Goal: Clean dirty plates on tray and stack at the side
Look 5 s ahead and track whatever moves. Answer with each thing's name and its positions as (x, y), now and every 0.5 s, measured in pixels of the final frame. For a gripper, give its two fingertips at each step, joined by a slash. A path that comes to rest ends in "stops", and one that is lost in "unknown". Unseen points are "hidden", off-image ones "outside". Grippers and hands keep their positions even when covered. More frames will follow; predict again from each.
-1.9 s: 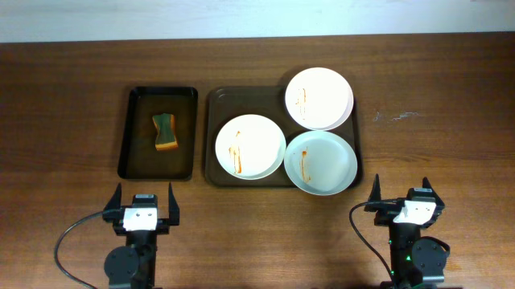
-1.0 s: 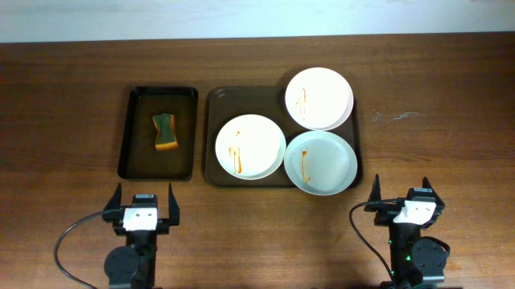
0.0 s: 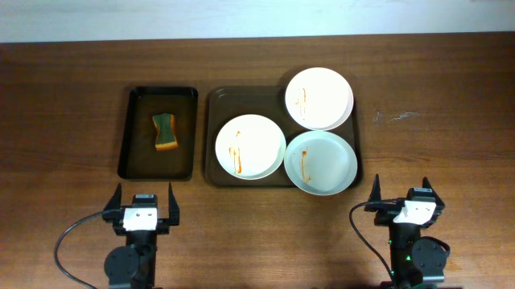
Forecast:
robot's left gripper: (121, 186)/(167, 185) (121, 186)/(167, 185) (121, 186)/(167, 185) (121, 185)/(167, 184) (135, 180)/(180, 186) (142, 144)/(186, 155) (136, 149)/(175, 141) (130, 143)/(169, 134) stops
robot's right gripper: (378, 176)/(422, 179) (379, 175)/(423, 178) (364, 173)/(407, 168) (341, 119)/(377, 109) (318, 124)/(343, 109) (320, 120)/(348, 107) (326, 117)/(356, 106) stops

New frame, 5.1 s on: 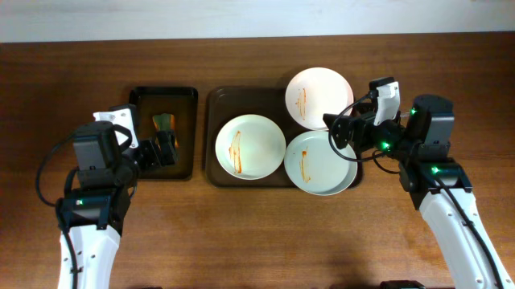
green and yellow sponge: (165, 132) (165, 132) (165, 132) (165, 132) (165, 132) (165, 132) (166, 132) (178, 119) (206, 112) (229, 138) (230, 125)
cream white plate: (250, 146) (250, 146) (250, 146) (250, 146) (249, 132) (249, 132) (249, 132) (246, 133) (243, 137) (245, 141) (243, 134)
robot's left gripper: (130, 143)/(170, 134) (133, 151)/(174, 144) (134, 132)/(174, 126) (134, 131)/(174, 126) (134, 132)/(174, 127) (142, 131)/(175, 127) (153, 123)/(177, 120) (167, 134)/(167, 134) (221, 113)/(221, 113) (232, 140)/(232, 140) (226, 127)/(226, 127)
robot's right gripper: (326, 117)/(356, 106) (313, 111)/(342, 107) (273, 127)/(293, 120) (277, 137)/(280, 136) (280, 129)/(280, 129) (280, 130)/(280, 130) (280, 130)/(280, 130) (279, 132)/(279, 132) stops

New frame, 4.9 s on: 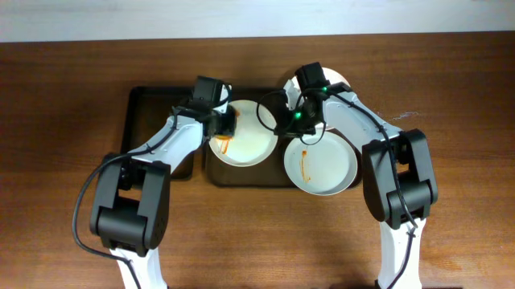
green and yellow sponge: (227, 124) (241, 132) (231, 126) (240, 130) (241, 148) (233, 131) (211, 110) (181, 99) (175, 93) stops
cream white plate: (243, 133) (244, 139) (243, 137) (244, 136) (243, 141) (242, 138) (246, 135) (254, 130) (260, 104) (266, 109) (255, 131)
robot's left gripper: (227, 122)/(227, 122) (244, 131)/(244, 131) (232, 125)/(232, 125) (243, 131)/(243, 131) (246, 147)/(246, 147) (231, 150)/(231, 150) (182, 96)/(182, 96) (181, 96)/(181, 96) (178, 91)/(178, 91) stops
robot's right gripper: (276, 133)/(276, 133) (276, 133)/(277, 133) (274, 144)/(274, 144) (274, 144)/(274, 144) (274, 143)/(274, 143) (274, 143)/(274, 143) (263, 136)/(275, 139) (278, 141)/(278, 141) (291, 110)/(291, 109) (294, 107)/(294, 107) (267, 127)/(287, 130)

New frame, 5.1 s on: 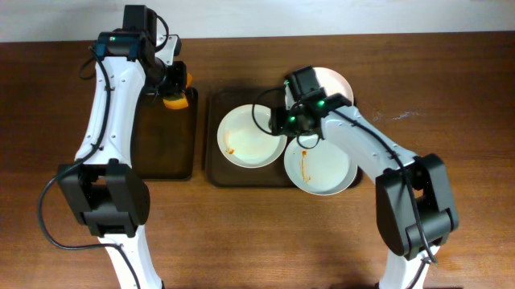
green and yellow sponge: (176, 91) (200, 112) (219, 116) (237, 119) (243, 114) (237, 135) (234, 132) (219, 105) (202, 98) (187, 99) (184, 99)
cream white plate: (252, 136) (249, 128) (253, 124) (256, 121) (255, 123) (253, 127) (251, 128) (254, 123) (261, 113) (267, 101) (357, 118)
robot's left gripper: (180, 90)/(180, 90) (204, 110)/(204, 110) (235, 117)/(235, 117) (236, 116)/(236, 116) (240, 106)/(240, 106) (240, 137)/(240, 137) (226, 134)/(226, 134) (235, 107)/(235, 107) (194, 97)/(194, 97) (184, 98)/(184, 98) (186, 98)/(186, 98)
robot's right gripper: (270, 125)/(289, 125) (283, 134)/(283, 134) (286, 132)/(286, 132) (286, 132)/(286, 132) (286, 132)/(286, 132) (286, 132)/(286, 133) (284, 133)/(284, 133) (287, 132)/(287, 132) (284, 132)/(284, 132) (296, 110)/(296, 110) (394, 113)/(394, 113)

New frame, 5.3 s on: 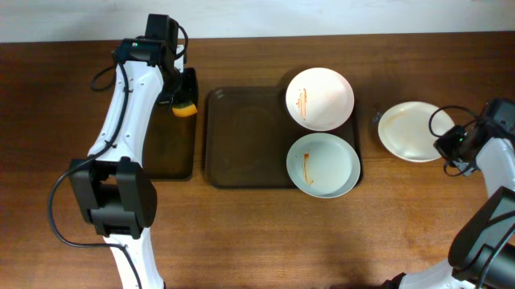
green and yellow sponge: (184, 100) (185, 99) (185, 99) (186, 99) (186, 99) (186, 100) (202, 105) (206, 106) (206, 105) (208, 106) (219, 113)
pale blue plate: (323, 165) (323, 165) (323, 165) (323, 165) (323, 165) (323, 165) (323, 165) (318, 164) (273, 149) (256, 143) (252, 138)
robot's left gripper: (186, 98)/(186, 98) (187, 98)/(187, 98) (187, 97)/(187, 97) (188, 98)/(188, 98) (188, 98)/(188, 98) (188, 99)/(188, 99) (194, 105)/(194, 105) (209, 103)/(209, 103) (209, 103)/(209, 103) (213, 104)/(213, 104) (214, 103)/(214, 103)
robot's right gripper: (444, 152)/(444, 152) (365, 119)/(391, 130) (341, 123)/(373, 132) (341, 123)/(373, 132) (341, 123)/(373, 132) (341, 123)/(373, 132) (338, 115)/(367, 122) (353, 170)/(366, 176) (295, 157)/(295, 157) (280, 141)/(296, 142) (277, 143)/(283, 146)

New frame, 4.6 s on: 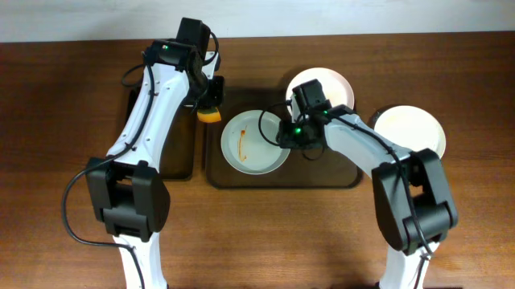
green and yellow sponge: (209, 106) (223, 115) (235, 126) (243, 149) (223, 125) (244, 149) (236, 123) (224, 109) (208, 103) (172, 86) (130, 79)
pale blue plate: (256, 142) (250, 137) (246, 134) (246, 137) (243, 137) (244, 139) (249, 125) (250, 123) (247, 129) (248, 132) (260, 128)
robot's left gripper: (213, 104)/(213, 104) (216, 104)/(216, 104) (235, 140)/(235, 140) (250, 151)/(250, 151) (222, 130)/(222, 130) (249, 152)/(249, 152) (226, 115)/(226, 115) (242, 132)/(242, 132) (227, 118)/(227, 118) (148, 72)/(148, 72) (128, 75)/(128, 75)
robot's right gripper: (278, 140)/(290, 141) (278, 144)/(278, 144) (277, 143)/(277, 143) (277, 143)/(277, 143) (275, 143)/(275, 143) (276, 144)/(276, 144) (276, 141)/(276, 141) (279, 141)/(279, 141) (277, 142)/(277, 142) (275, 135)/(276, 135) (293, 114)/(293, 114)

